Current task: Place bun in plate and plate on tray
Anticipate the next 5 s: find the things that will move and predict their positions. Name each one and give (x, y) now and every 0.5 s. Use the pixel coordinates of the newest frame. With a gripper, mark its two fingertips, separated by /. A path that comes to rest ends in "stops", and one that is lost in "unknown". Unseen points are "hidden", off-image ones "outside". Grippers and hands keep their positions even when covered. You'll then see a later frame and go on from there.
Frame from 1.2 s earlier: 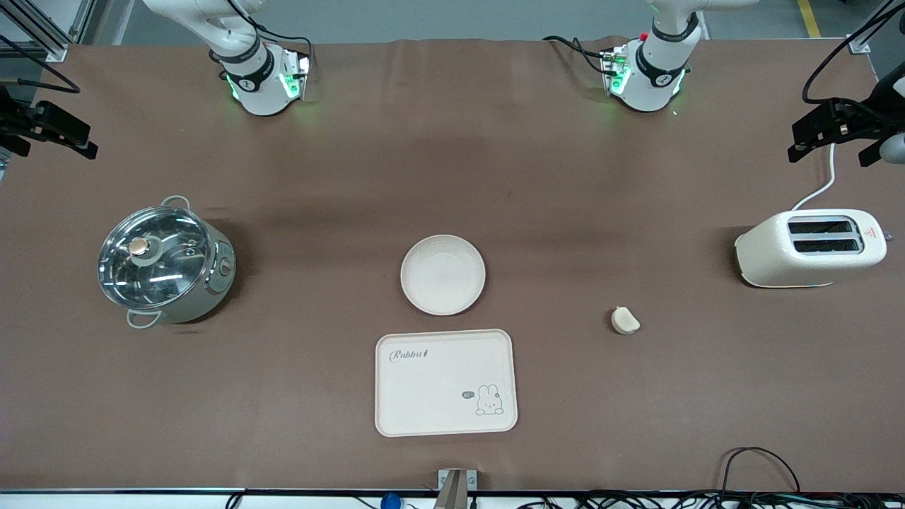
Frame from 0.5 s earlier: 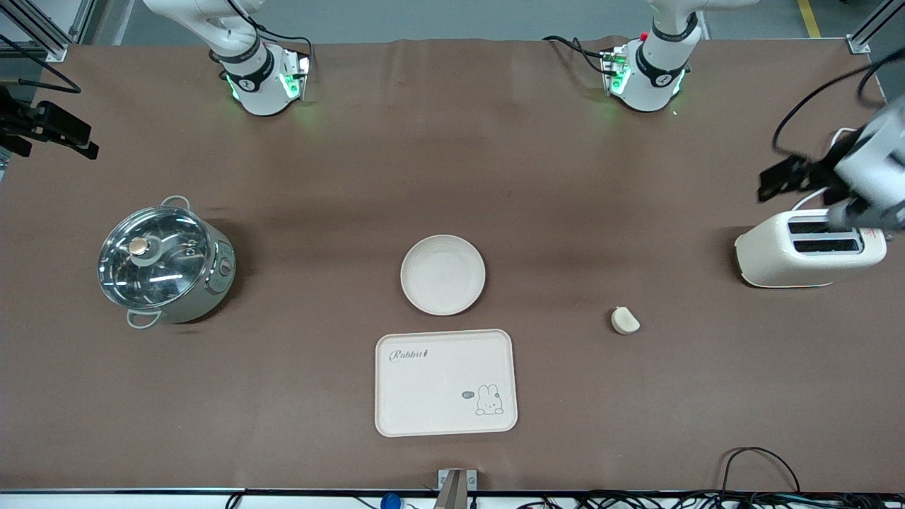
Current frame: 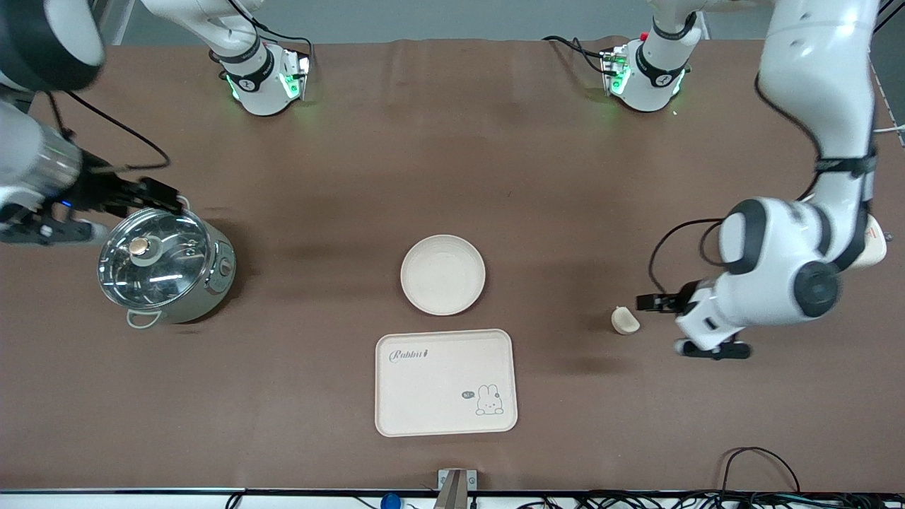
small white bun: (625, 321) hidden (630, 312) (604, 307) (537, 296) hidden hidden (448, 306) (442, 340) (415, 376) (413, 387)
round cream plate: (443, 274) (443, 274) (443, 274) (443, 274) (443, 274) (443, 274) (443, 275) (446, 283) (450, 318) (444, 366) (443, 379)
robot's left gripper: (642, 305)/(683, 307) (600, 322)/(637, 325) (614, 326)/(637, 328) (609, 326)/(612, 326) (533, 311)/(535, 310) (452, 304)/(455, 303) (433, 315)/(453, 305) (494, 312)/(534, 304) (647, 297)/(700, 298) (701, 185)/(766, 191) (743, 195)/(807, 205)
robot's right gripper: (126, 211)/(177, 209) (254, 237)/(294, 237) (339, 226)/(375, 227) (373, 260)/(403, 267) (381, 276)/(406, 281) (388, 276)/(407, 278) (400, 272)/(409, 273) (406, 274)/(408, 274) (409, 320)/(411, 320) (402, 359)/(403, 359) (393, 370)/(404, 372)

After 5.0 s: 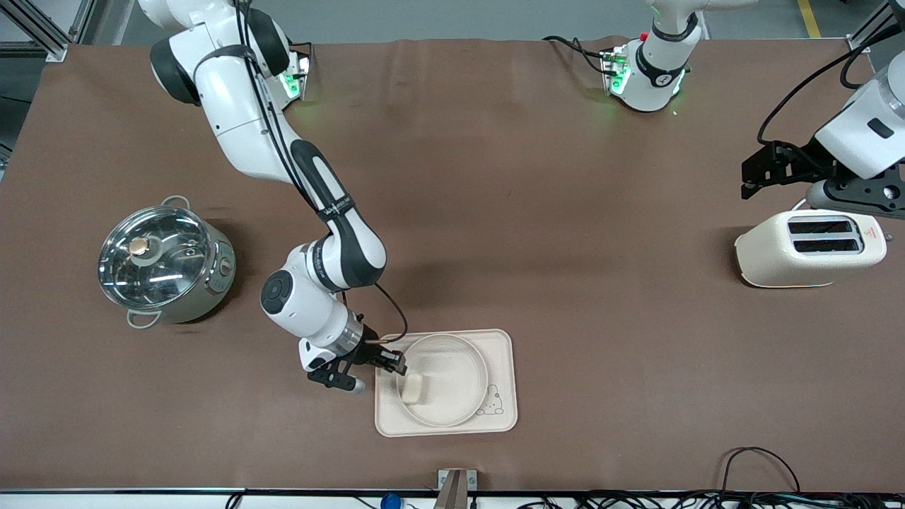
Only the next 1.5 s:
robot's left gripper: (743, 195)/(806, 204) (747, 177)/(811, 186) stops
robot's right gripper: (393, 370)/(404, 373) (381, 366)/(409, 372) (273, 320)/(316, 322) (123, 227)/(173, 230)

